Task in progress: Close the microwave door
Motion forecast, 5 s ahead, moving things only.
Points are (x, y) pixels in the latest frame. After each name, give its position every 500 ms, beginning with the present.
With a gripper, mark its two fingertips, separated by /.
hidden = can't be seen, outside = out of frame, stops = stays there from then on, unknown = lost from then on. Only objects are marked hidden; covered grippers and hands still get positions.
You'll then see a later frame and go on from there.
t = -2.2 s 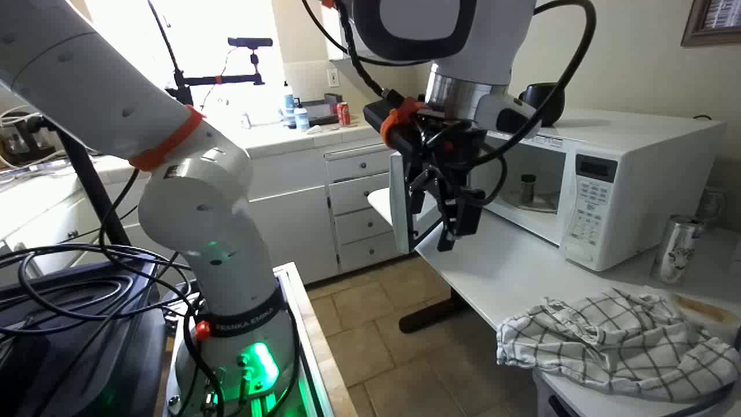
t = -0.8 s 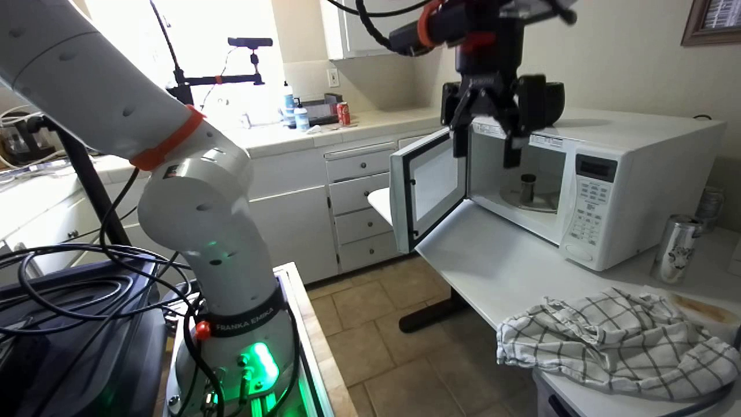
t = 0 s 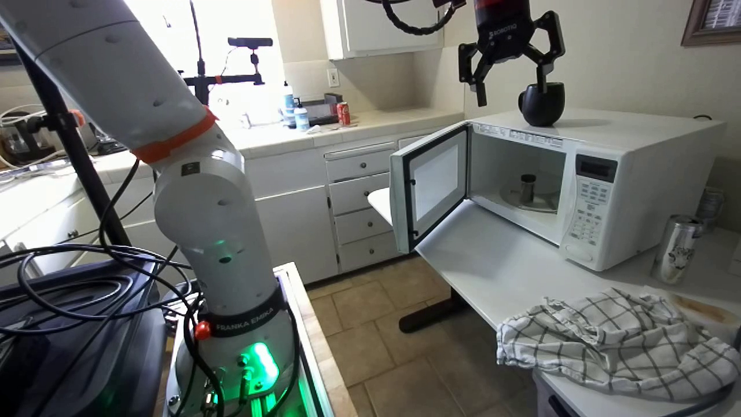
white microwave door: (433, 183) (433, 183) (433, 183) (433, 183) (433, 183) (433, 183) (436, 184) (442, 186) (452, 188) (462, 189) (467, 190)
gripper: (543, 93)/(487, 107) (541, 94)/(485, 107) (457, 106)/(418, 110) (433, 107)/(397, 112) (423, 119)/(389, 123) (415, 140)/(384, 144) (427, 147)/(396, 153) (437, 151)/(405, 160) (467, 154)/(434, 170) (505, 161)/(472, 176) (452, 148)/(426, 153)

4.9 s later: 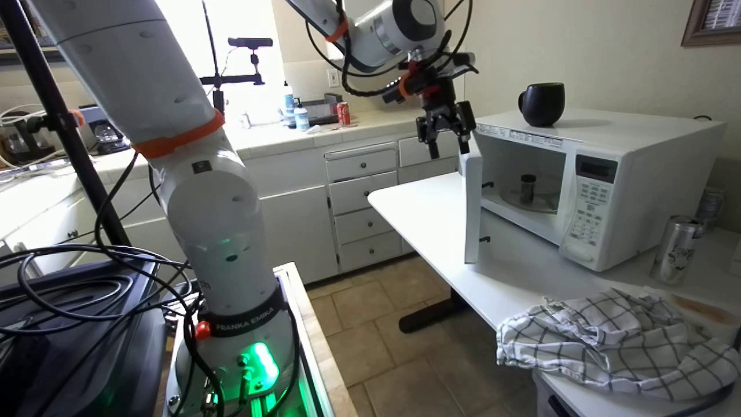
white microwave door: (469, 190) (461, 190) (461, 190) (470, 190) (473, 190) (481, 189) (495, 188) (502, 188) (505, 188) (509, 187) (512, 187)
gripper: (466, 153)/(438, 159) (451, 144)/(428, 153) (470, 156)/(445, 170) (503, 159)/(475, 176) (501, 158)/(473, 175) (515, 157)/(489, 174) (554, 160)/(537, 179) (534, 136)/(518, 152) (534, 151)/(516, 154) (544, 153)/(528, 150) (558, 165)/(539, 156)

